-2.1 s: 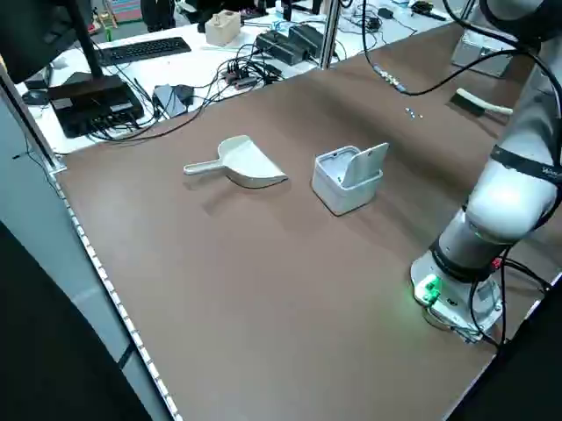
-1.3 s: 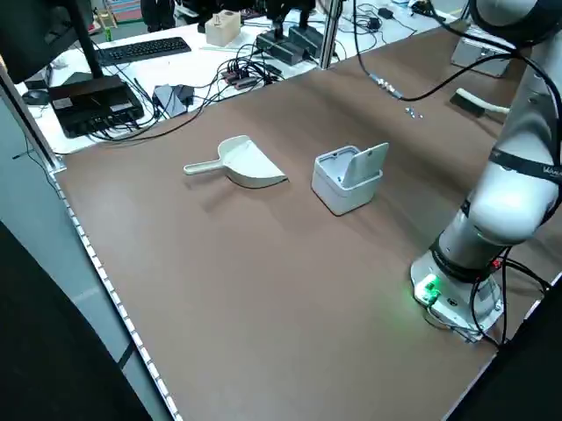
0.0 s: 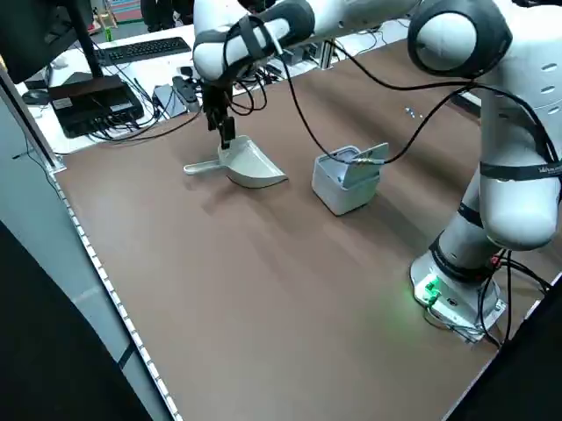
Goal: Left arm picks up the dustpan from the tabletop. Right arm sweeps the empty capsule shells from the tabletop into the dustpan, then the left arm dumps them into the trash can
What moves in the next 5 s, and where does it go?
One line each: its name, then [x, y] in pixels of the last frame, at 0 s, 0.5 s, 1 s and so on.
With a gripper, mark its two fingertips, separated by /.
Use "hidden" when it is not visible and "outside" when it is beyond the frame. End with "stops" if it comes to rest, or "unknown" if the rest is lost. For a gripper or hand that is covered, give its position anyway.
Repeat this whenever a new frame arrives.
white dustpan: [243, 163] [243, 163] [243, 163] [244, 164] [247, 160] [257, 145] [267, 131] [286, 121] [317, 117] [347, 114] [360, 115]
left gripper: [226, 148]/[212, 130] [215, 167]/[201, 150] [210, 176]/[199, 160] [209, 180]/[201, 166] [210, 177]/[205, 166] [218, 157]/[215, 146] [226, 138]/[224, 127] [247, 124]/[246, 114] [280, 118]/[281, 109] [314, 112]/[316, 104] [329, 112]/[331, 104]
right gripper: outside outside outside outside [498, 83]/[509, 69] [497, 93]/[507, 79] [496, 102]/[506, 88] [495, 108]/[504, 95] [495, 110]/[502, 99] [494, 113]/[499, 104] [493, 113]/[497, 104]

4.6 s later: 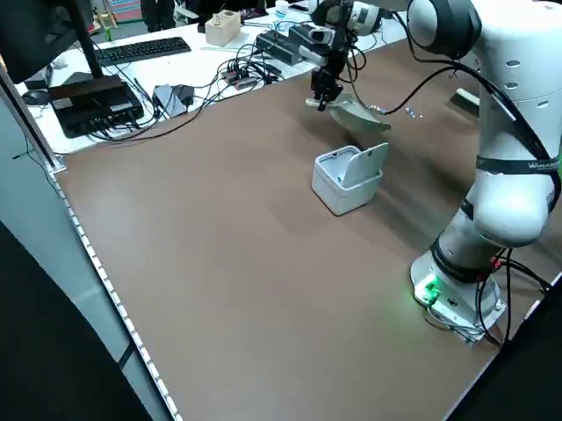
white dustpan: [353, 113] [361, 115] [370, 117] [380, 118] [389, 119] [397, 120] stops
white hand brush: [483, 104] [481, 104] [478, 104] [467, 97] [456, 91] [446, 88] [438, 95] [431, 103] [425, 109] [420, 111] [416, 113]
left gripper: [321, 111]/[323, 103] [331, 112]/[334, 105] [341, 114]/[344, 107] [352, 117]/[355, 109] [363, 119]/[365, 111] [372, 121]/[374, 113] stops
right gripper: [494, 113]/[499, 104] [492, 113]/[497, 104] [490, 112]/[494, 104] [480, 107]/[484, 98] [470, 101]/[474, 93] [460, 99]/[464, 90] [452, 106]/[455, 98] [443, 114]/[447, 106] [436, 120]/[440, 112] [433, 124]/[437, 116] [431, 127]/[435, 119]

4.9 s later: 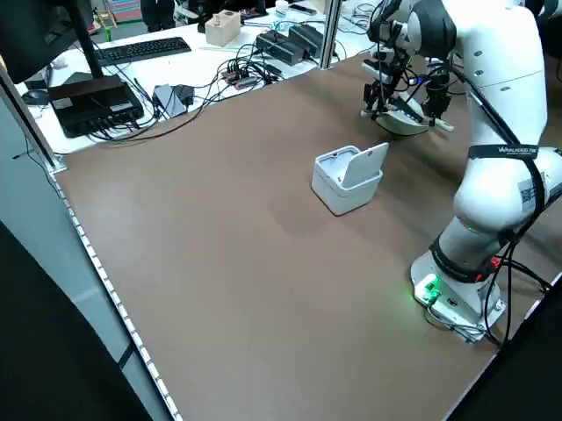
white hand brush: [416, 112] [415, 115] [414, 118] [412, 114] [410, 110] [408, 107] hidden hidden hidden hidden [423, 76]
right gripper: [431, 126]/[436, 118] [429, 130]/[434, 122] [428, 133]/[432, 125] [426, 127]/[430, 119] [424, 120]/[428, 113] [425, 111]/[430, 104] [439, 92]/[444, 85] [454, 74]/[458, 67] [461, 65]/[465, 58] [451, 72]/[456, 64] [433, 85]/[437, 77]

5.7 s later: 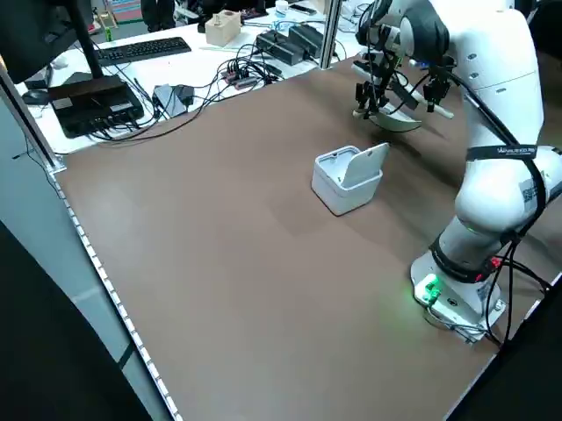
white dustpan: [390, 116] [390, 116] [390, 116] [390, 115] [391, 105] [393, 95] [388, 85] [375, 73] [363, 61] [347, 56] [329, 60]
white hand brush: [416, 99] [423, 106] [429, 113] [436, 120] hidden hidden hidden hidden hidden hidden hidden
left gripper: [365, 119]/[366, 111] [365, 119]/[366, 111] [365, 119]/[366, 111] [365, 119]/[366, 111] [364, 112]/[364, 104] [362, 106]/[361, 98] [355, 99]/[354, 91] [341, 91]/[339, 83] [326, 83]/[324, 74] [308, 80]/[305, 71] [285, 83]/[282, 74]
right gripper: [430, 112]/[435, 104] [438, 119]/[442, 111] [446, 125]/[450, 117] [455, 130]/[459, 122] [471, 123]/[475, 115] [487, 116]/[491, 108] [498, 110]/[501, 102] [499, 106]/[502, 98] [500, 101]/[503, 93] stops

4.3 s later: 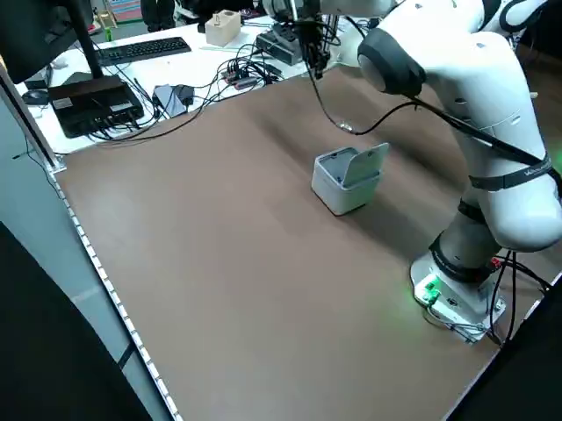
white dustpan: [356, 54] [337, 58] [319, 62] [304, 67] [302, 78] [300, 88] [299, 95] [297, 101] [294, 106] [292, 111] [292, 116]
blue-white capsule shell: hidden hidden hidden [284, 76] [284, 86] [284, 95] [282, 102] [281, 107] hidden hidden hidden
blue-white capsule shell: hidden hidden hidden hidden hidden [285, 97] [283, 104] [282, 109] hidden hidden hidden
left gripper: [319, 79]/[316, 70] [296, 82]/[293, 73] [272, 85]/[270, 75] [253, 89]/[251, 79] [250, 97]/[248, 87] [248, 104]/[247, 93] [247, 107]/[247, 96] [246, 110]/[246, 100] [245, 114]/[245, 104] stops
right gripper: [501, 99]/[504, 91] [499, 103]/[505, 93] [498, 107]/[506, 95] [499, 106]/[509, 93] [511, 87]/[521, 74] [518, 75]/[530, 61] outside outside outside outside outside

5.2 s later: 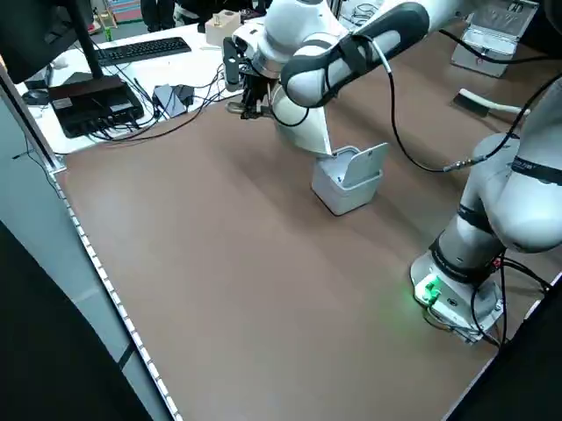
white dustpan: [292, 118] [294, 118] [295, 119] [296, 119] [298, 119] [298, 119] [298, 120] [297, 119] [295, 115] [300, 113] [306, 110]
left gripper: [245, 118]/[246, 108] [247, 117]/[248, 106] [249, 115]/[250, 105] [251, 113]/[253, 102] [254, 110]/[256, 100] [254, 110]/[256, 100] [254, 110]/[256, 99] [254, 107]/[256, 97] [252, 102]/[255, 91] [259, 99]/[261, 89] [267, 98]/[269, 87]

